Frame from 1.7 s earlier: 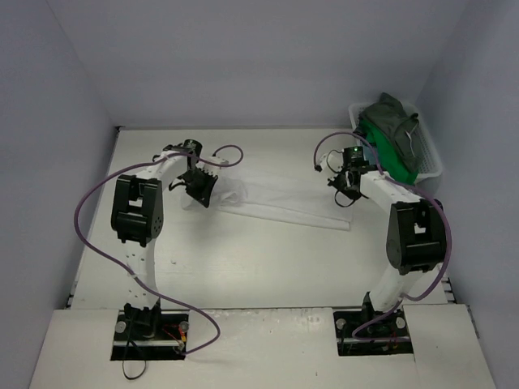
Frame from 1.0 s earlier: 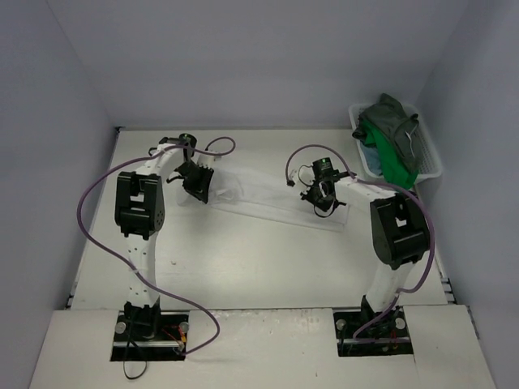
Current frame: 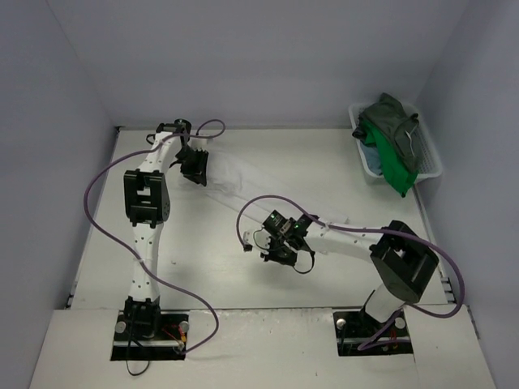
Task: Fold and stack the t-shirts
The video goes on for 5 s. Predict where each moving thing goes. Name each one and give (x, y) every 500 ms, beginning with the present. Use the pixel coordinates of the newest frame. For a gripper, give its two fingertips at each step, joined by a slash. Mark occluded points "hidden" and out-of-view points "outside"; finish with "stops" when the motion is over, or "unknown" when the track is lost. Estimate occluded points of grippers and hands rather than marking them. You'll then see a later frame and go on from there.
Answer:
white t-shirt: (264, 201) (264, 201) (264, 201) (265, 201) (266, 206) (263, 222) (267, 227) (266, 225) (262, 221) (260, 216) (259, 215)
left gripper: (200, 184)/(206, 186) (200, 176)/(205, 177) (202, 171)/(206, 170) (211, 173)/(214, 173) (221, 178)/(224, 178) (227, 179)/(230, 179) (237, 175)/(245, 180) (231, 173)/(242, 178) (217, 167)/(236, 172) (207, 164)/(227, 158) (186, 194)/(204, 180)
right gripper: (263, 259)/(262, 255) (267, 230)/(266, 226) (272, 205)/(271, 201) (276, 201)/(276, 198) (273, 208)/(273, 205) (257, 237)/(256, 233) (249, 242)/(248, 238) (251, 243)/(250, 238) (257, 242)/(258, 233) (259, 236)/(264, 221) (269, 259)/(270, 235)

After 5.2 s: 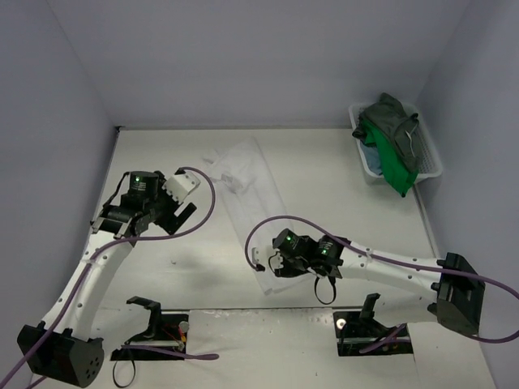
white t-shirt: (259, 215) (259, 215) (259, 215) (259, 215) (257, 213) (256, 212) (255, 214) (254, 214) (251, 207) (251, 204) (251, 203)
left gripper: (176, 217)/(194, 206) (173, 215)/(192, 205) (171, 212)/(190, 203) (169, 209)/(189, 201) (169, 208)/(189, 201) (169, 208)/(188, 200) (169, 207)/(188, 200) (169, 207)/(188, 199) (169, 207)/(188, 199) (167, 205)/(187, 199) (164, 203)/(184, 199)
right gripper: (275, 275)/(273, 247) (272, 303)/(265, 266) (271, 318)/(260, 275) (265, 313)/(256, 273) (259, 299)/(253, 274) (259, 294)/(256, 284) (262, 288)/(260, 281) (263, 278)/(261, 273) (250, 245)/(249, 240) (242, 226)/(241, 222) (234, 220)/(234, 216)

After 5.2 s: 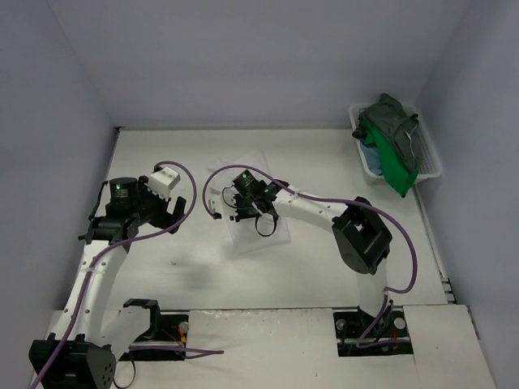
left gripper: (162, 203)/(183, 199) (161, 203)/(182, 200) (161, 203)/(182, 200) (161, 203)/(182, 200) (158, 200)/(179, 198) (158, 200)/(179, 198) (158, 200)/(179, 198) (158, 199)/(179, 197) (189, 176)/(207, 171) (226, 167)/(237, 163) (236, 186)/(242, 185)
right gripper: (232, 220)/(231, 216) (224, 211)/(225, 188) (240, 233)/(243, 199) (254, 254)/(257, 212) (250, 270)/(249, 230) (243, 261)/(243, 225) (244, 254)/(244, 239) (256, 258)/(255, 253) (265, 256)/(264, 252) (267, 256)/(266, 252) (264, 243)/(263, 239)

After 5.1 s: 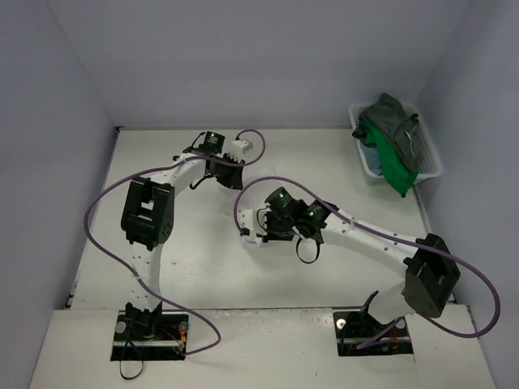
white t-shirt: (259, 207) (261, 207) (266, 210) (272, 213) (276, 214) (275, 212) (272, 209) (272, 208) (272, 207) (273, 202) (273, 198)
left gripper: (238, 189)/(242, 189) (242, 199)/(246, 199) (254, 197)/(258, 197) (254, 201)/(257, 201) (254, 203)/(257, 203) (251, 202)/(254, 201) (247, 197)/(251, 195) (242, 191)/(248, 188) (224, 180)/(229, 179) stops
right gripper: (264, 241)/(263, 237) (262, 237)/(261, 233) (260, 225)/(260, 221) (258, 209)/(258, 205) (256, 201)/(256, 197) (257, 199)/(257, 195) (259, 196)/(259, 193) (259, 194)/(259, 191) (256, 190)/(256, 186) (253, 182)/(254, 177) (253, 177)/(256, 169)

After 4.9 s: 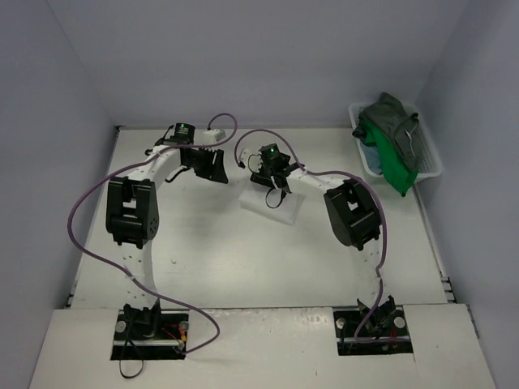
left gripper: (224, 183)/(228, 182) (226, 185)/(230, 184) (229, 181)/(233, 179) (242, 170)/(246, 169) (257, 176)/(260, 175) (263, 179)/(267, 178) (268, 181)/(271, 180) (272, 182)/(275, 181) (269, 188)/(272, 187) (265, 197)/(268, 196) (253, 191)/(256, 190)
right gripper: (251, 180)/(254, 172) (261, 168)/(264, 161) (271, 159)/(274, 153) (280, 164)/(281, 161) (285, 166)/(287, 163) (287, 170)/(288, 167) (288, 175)/(289, 172) (289, 179)/(289, 176) (290, 179)/(291, 176) (285, 171)/(285, 167) (282, 162)/(283, 158)

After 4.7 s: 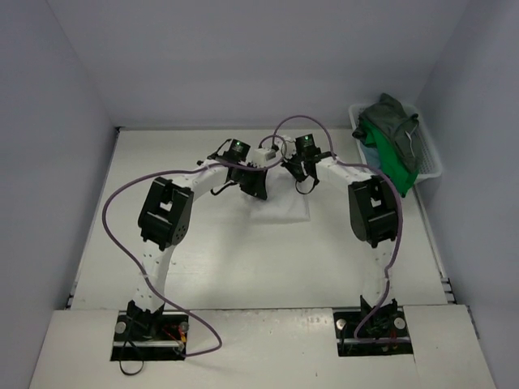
white t-shirt: (278, 197) (277, 197) (277, 197) (277, 197) (277, 197) (278, 196) (280, 195) (279, 196) (258, 190) (236, 184) (193, 183)
left gripper: (264, 200)/(267, 199) (247, 187)/(250, 185) (230, 173)/(233, 171) (236, 207)/(243, 205) (238, 208)/(246, 204) (249, 209)/(258, 204) (261, 210)/(271, 204) (262, 210)/(270, 208) (244, 201)/(248, 200) (217, 195)/(219, 194) (173, 195)/(175, 194)
right gripper: (281, 166)/(282, 163) (282, 159)/(283, 156) (282, 153)/(284, 149) (261, 175)/(262, 172) (259, 187)/(260, 184) (260, 187)/(261, 184) (262, 186)/(263, 183) (263, 187)/(264, 184) (273, 178)/(274, 175) (288, 166)/(289, 161) (295, 169)/(296, 163)

